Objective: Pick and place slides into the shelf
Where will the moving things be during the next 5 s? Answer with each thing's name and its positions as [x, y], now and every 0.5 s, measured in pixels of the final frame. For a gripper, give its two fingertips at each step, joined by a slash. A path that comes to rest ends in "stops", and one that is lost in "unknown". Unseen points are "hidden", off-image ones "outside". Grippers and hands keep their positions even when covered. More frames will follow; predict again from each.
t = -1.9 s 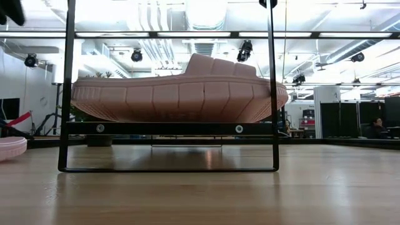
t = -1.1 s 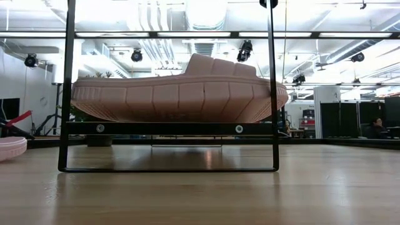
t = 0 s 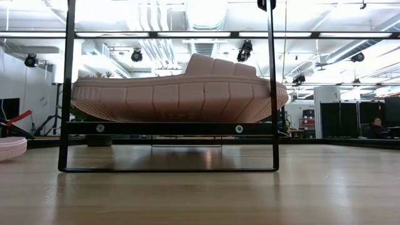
pink slide sandal: [5, 148] [7, 146] [9, 145] [9, 144] stops

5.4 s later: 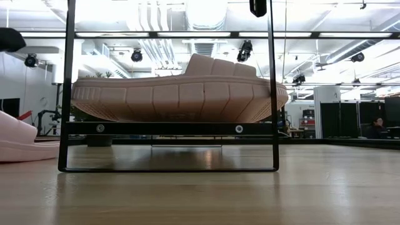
pink slide sandal: [12, 141] [10, 113] [33, 49] [59, 27] [85, 6] [111, 2] [130, 1] [138, 1] [145, 0] [153, 0] [158, 0]
robot's left gripper: outside [4, 84]/[3, 85] [43, 31]/[42, 31] [87, 4]/[87, 4] outside outside outside outside outside outside outside

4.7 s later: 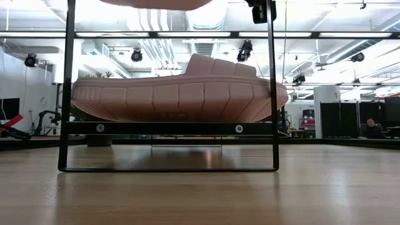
pink slide sandal: [155, 0] [160, 0] [163, 0] [160, 0] [159, 0] [162, 0] [166, 1] [172, 8] [177, 19] [181, 25] [181, 30]
robot's right gripper: outside outside outside outside outside outside [219, 2]/[220, 4] [221, 12]/[221, 14] [223, 7]/[224, 9] [229, 14]/[230, 16] [232, 10]/[233, 12]

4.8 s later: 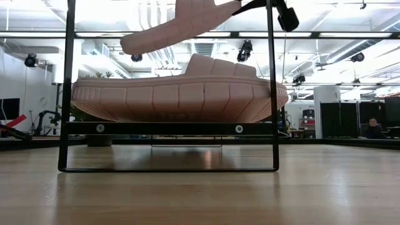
pink slide sandal: [184, 24] [177, 39] [174, 46] [176, 60] [173, 75] [169, 86] [174, 91] [181, 97] [182, 101] [179, 102] [177, 104]
pink slide sandal: [181, 94] [181, 94] [181, 94] [181, 94] [181, 94] [181, 94] [181, 94] [181, 94] [179, 94] [174, 93] [169, 93]
black metal shoe rack: [170, 100] [170, 100] [170, 100] [170, 100] [170, 100] [170, 100] [170, 100] [170, 100] [167, 100] [161, 100] [155, 101]
robot's right gripper: [231, 11]/[232, 13] [228, 19]/[229, 21] [228, 26]/[229, 28] [235, 44]/[236, 46] [235, 47]/[236, 48] [222, 70]/[223, 71] [235, 73]/[237, 75] [247, 92]/[249, 93] [246, 96]/[247, 98] [251, 105]/[252, 107] [244, 114]/[246, 116]

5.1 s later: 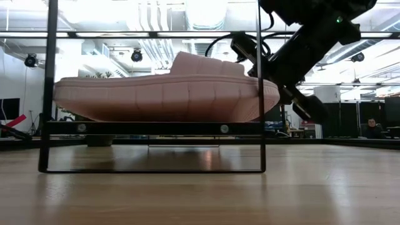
robot's right gripper: [239, 116]/[241, 118] [240, 115]/[242, 117] [238, 116]/[246, 122] [242, 115]/[254, 125] [242, 110]/[256, 121] [255, 75]/[266, 86] [262, 36]/[269, 48] outside outside outside outside

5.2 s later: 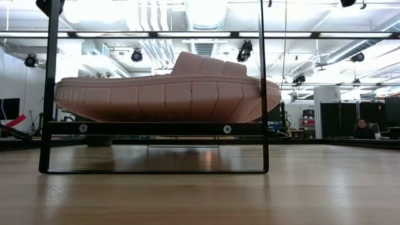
robot's left gripper: outside outside [72, 7]/[72, 7] stops
robot's right gripper: outside outside [317, 8]/[317, 8] [318, 10]/[318, 10] [318, 10]/[318, 10] [318, 10]/[318, 10] [318, 10]/[318, 10] [318, 11]/[318, 11] [318, 11]/[318, 11] [318, 10]/[318, 10] [319, 2]/[319, 2]

